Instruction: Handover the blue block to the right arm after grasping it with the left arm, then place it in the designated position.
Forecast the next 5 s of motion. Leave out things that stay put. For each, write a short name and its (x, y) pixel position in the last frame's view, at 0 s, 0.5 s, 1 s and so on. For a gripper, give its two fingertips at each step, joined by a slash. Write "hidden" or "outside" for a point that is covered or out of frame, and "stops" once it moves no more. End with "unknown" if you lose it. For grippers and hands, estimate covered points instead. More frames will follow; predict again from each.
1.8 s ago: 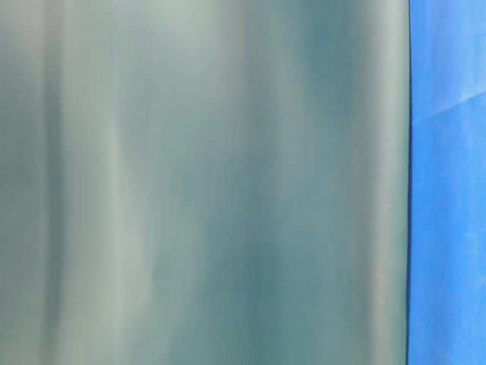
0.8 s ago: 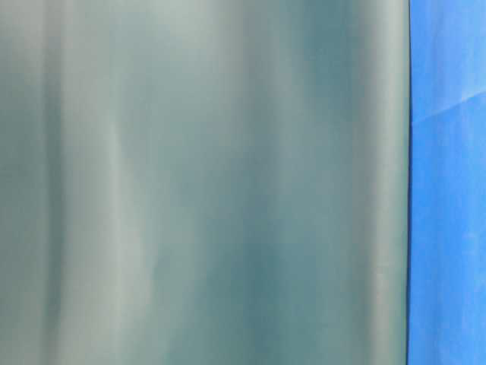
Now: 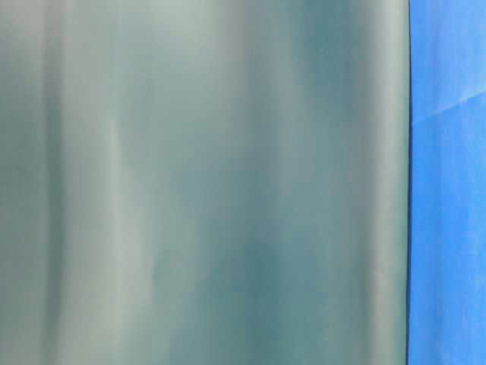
left gripper: outside (149, 325)/(169, 302) (186, 274)/(201, 261) (224, 224)/(232, 221) (285, 228)/(282, 222) (287, 221)/(283, 213) (288, 220)/(283, 211) (288, 220)/(283, 211) (363, 224)/(348, 216) (454, 228)/(427, 223) outside

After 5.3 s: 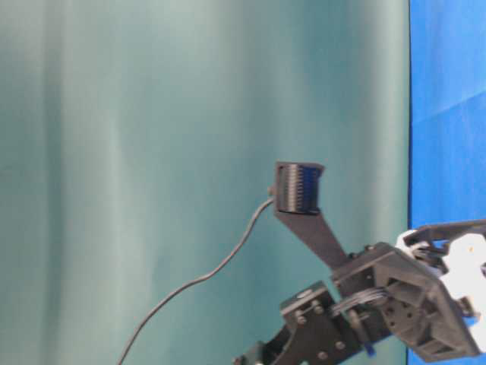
blue block: hidden hidden hidden (457, 223) (330, 218) (245, 229) (242, 230) (241, 228) (234, 226) (202, 232) (152, 230)
left gripper: outside outside outside (484, 240)/(477, 234) (360, 231)/(350, 226) (273, 242)/(265, 235) (270, 243)/(263, 235) (269, 240)/(261, 233) (263, 237)/(256, 231) (230, 238)/(226, 235) (173, 227)/(184, 234)

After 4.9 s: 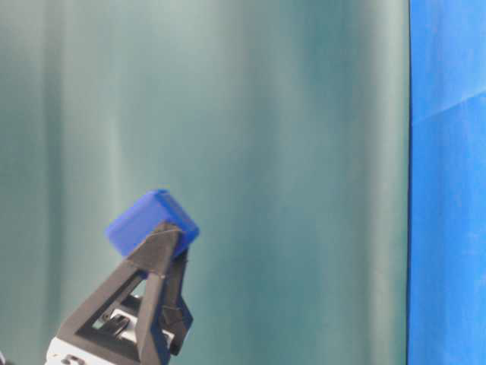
blue block: (153, 230) (148, 233) (144, 232) (141, 232) (141, 232) (141, 232) (141, 232) (141, 232) (141, 232) (141, 235) (141, 237)
left gripper: (174, 227)/(185, 234) (168, 227)/(181, 235) (163, 226)/(178, 235) (161, 226)/(177, 234) stops
right gripper: outside outside outside outside outside outside outside outside (101, 114)/(187, 87) (99, 217)/(190, 188) (98, 267)/(189, 241)

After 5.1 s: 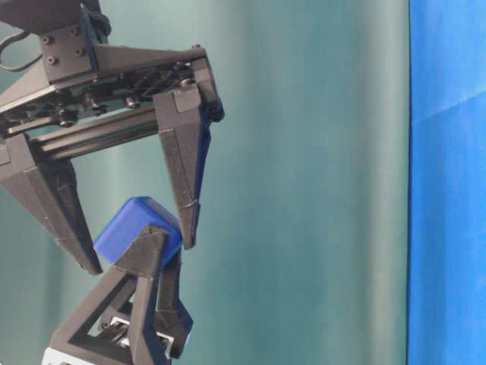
blue block: (141, 237) (135, 239) (134, 239) (136, 239) (132, 195) (110, 118) (118, 107) (127, 96) (129, 94) (131, 94) (136, 91)
left gripper: (160, 229)/(176, 238) (155, 230)/(172, 239) (153, 230)/(172, 240) (146, 233)/(173, 238) (128, 279)/(157, 263) (115, 317)/(147, 294) (117, 316)/(147, 294) (119, 316)/(148, 293) stops
right gripper: (98, 273)/(188, 247) (100, 276)/(185, 249) (101, 277)/(185, 249) (103, 276)/(185, 249) (102, 229)/(184, 202) (80, 153)/(161, 129) (98, 133)/(144, 114) (116, 113)/(128, 98) (121, 109)/(126, 95) (123, 109)/(127, 95) (129, 106)/(131, 94)

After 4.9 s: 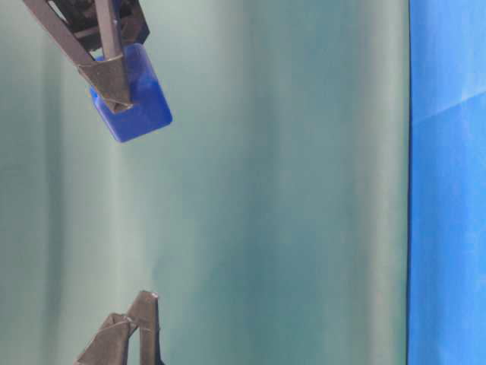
blue block: (131, 94) (158, 80) (186, 66) (215, 50) (233, 43) (252, 60) hidden hidden hidden hidden hidden
left gripper: (121, 316)/(150, 293) (121, 316)/(150, 293) (120, 316)/(150, 293) (123, 313)/(152, 291) (128, 309)/(156, 288) stops
right gripper: (123, 109)/(127, 95) (157, 95)/(149, 87) (191, 80)/(171, 79) (227, 62)/(197, 70) (248, 55)/(216, 67) (270, 71)/(234, 85) outside outside outside outside outside

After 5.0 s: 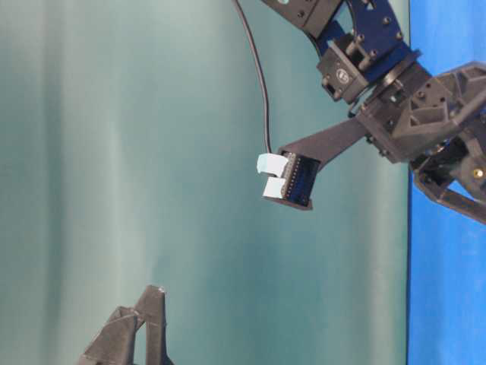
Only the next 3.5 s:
right gripper: outside (416, 202)/(392, 200) (313, 156)/(300, 158) (220, 81)/(222, 94) (194, 70)/(203, 86) (170, 52)/(184, 74) (172, 39)/(186, 66) (169, 39)/(185, 65)

